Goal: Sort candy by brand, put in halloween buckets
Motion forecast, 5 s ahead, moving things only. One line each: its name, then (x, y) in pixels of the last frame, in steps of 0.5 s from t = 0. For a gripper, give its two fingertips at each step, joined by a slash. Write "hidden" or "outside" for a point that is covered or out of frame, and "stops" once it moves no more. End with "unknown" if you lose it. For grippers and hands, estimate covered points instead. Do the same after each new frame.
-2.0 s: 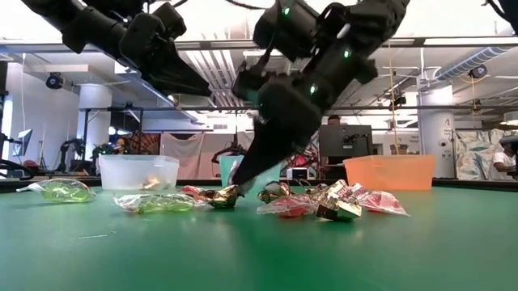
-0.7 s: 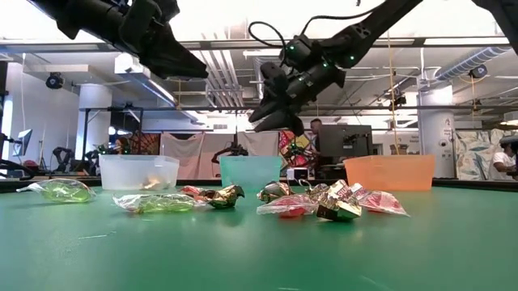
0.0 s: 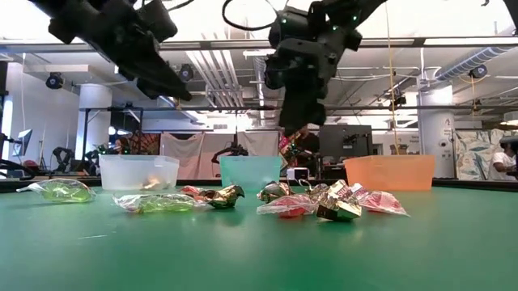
orange candy in clear wrapper: (194, 193) (194, 193) (203, 181) (211, 170) (251, 121) (262, 107) (268, 103) (272, 103) (306, 133) (349, 139) hidden
robot's left gripper: (189, 97)/(183, 89) (199, 143)/(189, 138) (198, 186)/(177, 190) (193, 196)/(185, 199) (248, 122)/(247, 123) (256, 110)/(256, 111) (263, 105)/(262, 105) (266, 101)/(265, 102) (250, 110)/(247, 117) (241, 116)/(236, 123) (244, 126)/(233, 129)
robot's right gripper: (280, 126)/(284, 136) (320, 137)/(322, 145) (333, 114)/(336, 130) (333, 113)/(337, 131) (288, 86)/(293, 109) (271, 99)/(279, 123) (263, 89)/(270, 114) (265, 100)/(266, 102) (293, 132)/(293, 132) (349, 132)/(349, 132) (382, 141)/(383, 140)

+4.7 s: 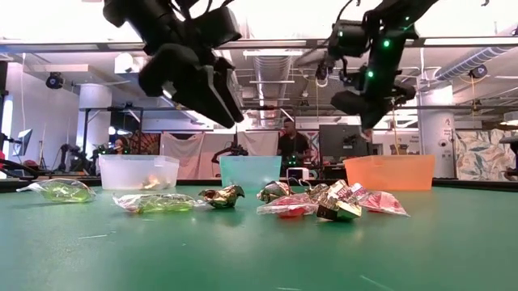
gold foil candy: (276, 192) (276, 192) (276, 192) (276, 192) (278, 192) (278, 191) (277, 162) (233, 124) (208, 143) (182, 161) (157, 180)
robot's left gripper: (240, 121)/(232, 125) (247, 133)/(236, 135) (259, 140)/(247, 141) (281, 177)/(270, 179) (276, 202)/(268, 204) (274, 201)/(270, 202) (271, 169)/(266, 171) (229, 128)/(225, 130) (160, 114)/(160, 118) (141, 141)/(141, 145) (148, 137)/(149, 139)
robot's right gripper: (365, 132)/(365, 132) (381, 142)/(385, 141) (375, 145)/(384, 142) (367, 142)/(376, 139) (366, 142)/(375, 139) (366, 142)/(375, 139) (367, 143)/(376, 140) (367, 143)/(377, 141) (363, 142)/(373, 140) (361, 142)/(370, 140) (359, 143)/(368, 141)

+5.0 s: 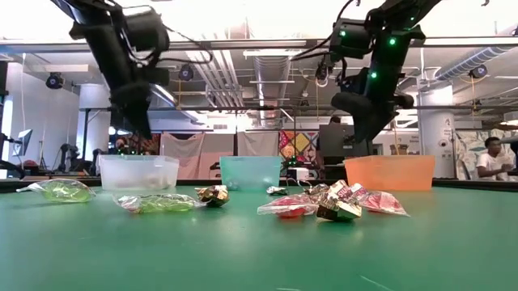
gold foil candy: (319, 194) (318, 194) (317, 195) (314, 194) (292, 184) (244, 138) (215, 75) (215, 70) (216, 71) (215, 74) (195, 95)
robot's left gripper: (148, 137)/(149, 139) (175, 107)/(172, 102) (183, 98)/(179, 92) (180, 104)/(175, 99) (186, 93)/(181, 87) (186, 86)/(181, 81) (192, 66)/(190, 64) (205, 62)/(206, 61) (208, 65)/(208, 65) (205, 68)/(205, 68) (188, 90)/(188, 90)
robot's right gripper: (359, 143)/(368, 141) (322, 127)/(324, 131) (332, 162)/(320, 163) (323, 198)/(313, 196) (304, 187)/(303, 187) (241, 132)/(241, 133) (217, 74)/(218, 74) (215, 67)/(216, 67) (215, 68)/(216, 67) (215, 69)/(220, 68) (227, 89)/(235, 88)

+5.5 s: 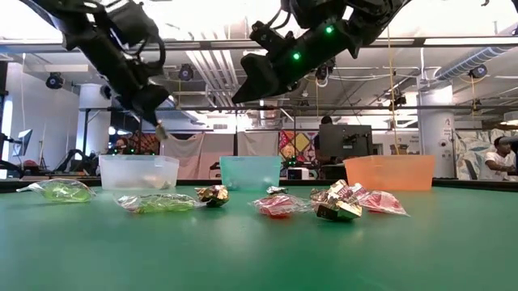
gold foil candy: (160, 132) (155, 153) (149, 174) (147, 182) stops
dark and silver wrapped candy: (277, 191) (277, 191) (277, 191) (277, 191) (276, 190) (275, 187) (261, 142) (249, 157) (247, 186) stops
robot's left gripper: (156, 123)/(156, 123) (141, 148)/(143, 148) (149, 141)/(154, 141) (183, 103)/(185, 101) (191, 82)/(192, 80) (193, 84)/(195, 82) (195, 92)/(196, 90) (192, 97)/(194, 96) (187, 103)/(189, 101) (187, 106)/(189, 104) (191, 108)/(193, 107)
robot's right gripper: (234, 101)/(242, 100) (235, 104)/(243, 103) (252, 113)/(258, 115) (279, 161)/(281, 161) (278, 195)/(280, 190) (277, 193)/(277, 192) (256, 125)/(256, 125) (250, 131)/(251, 131) (250, 121)/(256, 125) (322, 144)/(318, 151) (371, 185)/(363, 189)

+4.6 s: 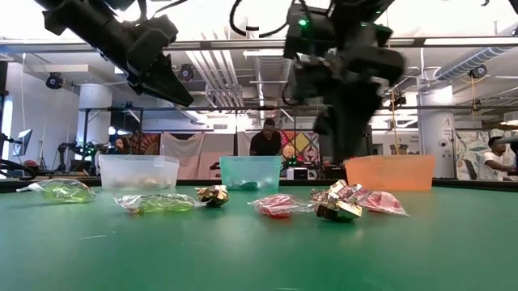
pink and silver wrapped candy: (356, 192) (356, 192) (353, 195) (333, 183) (265, 137) (263, 157) (261, 176) (261, 184) stops
green candy in clear wrapper: (61, 191) (61, 191) (61, 191) (61, 191) (61, 191) (61, 191) (61, 191) (61, 191) (61, 191) (59, 191) (136, 140)
robot's left gripper: (189, 104)/(191, 103) (192, 110)/(194, 109) (196, 118)/(198, 117) (196, 118)/(198, 117) (198, 108)/(200, 107) (185, 107)/(184, 107) (118, 133)/(112, 129) (69, 155)/(62, 151) (74, 177)/(65, 178) (58, 199)/(51, 200) (125, 150)/(125, 150)
robot's right gripper: (341, 155)/(335, 162) (371, 188)/(364, 192) (360, 193)/(357, 195) (344, 188)/(344, 188) (263, 128)/(263, 128) (256, 145)/(257, 145) (266, 139)/(271, 139) (277, 128)/(281, 128) (303, 126)/(309, 128) (308, 126)/(313, 128) (281, 100)/(285, 104)

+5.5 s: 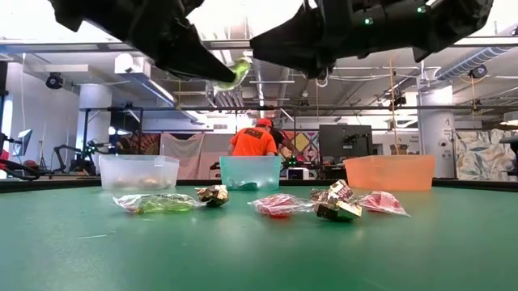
gold foil candy: (213, 196) (213, 196) (213, 196) (213, 196) (213, 196) (213, 196) (212, 195) (211, 194) (206, 193) (183, 189) (161, 185)
green candy in clear wrapper: (232, 75) (242, 78) (252, 80) (284, 92) (382, 132) hidden hidden hidden hidden hidden hidden
robot's left gripper: (233, 78)/(233, 78) (246, 69)/(246, 69) (245, 69)/(245, 69) (236, 80)/(241, 80) (236, 82)/(241, 81) (235, 84)/(240, 83) (216, 136)/(202, 130) (223, 182)/(212, 181) (208, 193)/(206, 193) (206, 136)/(206, 137) (151, 133)/(151, 133)
robot's right gripper: (249, 46)/(252, 54) (247, 63)/(254, 70) (249, 64)/(249, 64) (278, 82)/(278, 82) (389, 138)/(389, 138) (384, 145)/(395, 142) (367, 138)/(381, 136) (358, 131)/(372, 131) (357, 130)/(370, 130) (356, 130)/(370, 130) (339, 119)/(353, 120)

